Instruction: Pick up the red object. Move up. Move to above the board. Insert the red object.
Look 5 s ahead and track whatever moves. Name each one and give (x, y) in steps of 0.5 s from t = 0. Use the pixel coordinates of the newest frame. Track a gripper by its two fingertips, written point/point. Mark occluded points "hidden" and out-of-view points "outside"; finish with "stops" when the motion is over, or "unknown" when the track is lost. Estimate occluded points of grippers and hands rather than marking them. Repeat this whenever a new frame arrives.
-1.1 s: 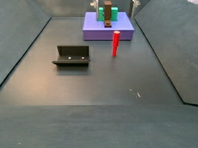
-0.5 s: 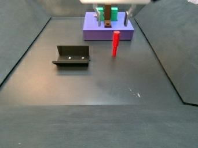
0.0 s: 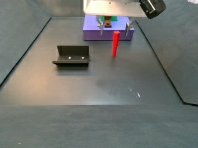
red peg: (116, 43) (116, 43) (115, 43) (116, 44) (116, 44) (115, 37) (117, 19) (120, 1) hidden hidden hidden
gripper: (102, 34)/(124, 35) (103, 37)/(125, 38) (110, 38)/(120, 38) (110, 38)/(120, 39) (110, 38)/(120, 38) (109, 31)/(119, 32) (112, 2)/(125, 3) outside outside outside outside

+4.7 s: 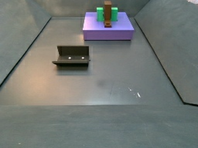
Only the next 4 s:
red peg: hidden hidden hidden hidden (108, 3) (108, 4) (108, 8) (108, 11) (107, 12)
gripper: outside outside outside outside outside outside outside (103, 4)/(112, 3) (101, 5)/(110, 5)

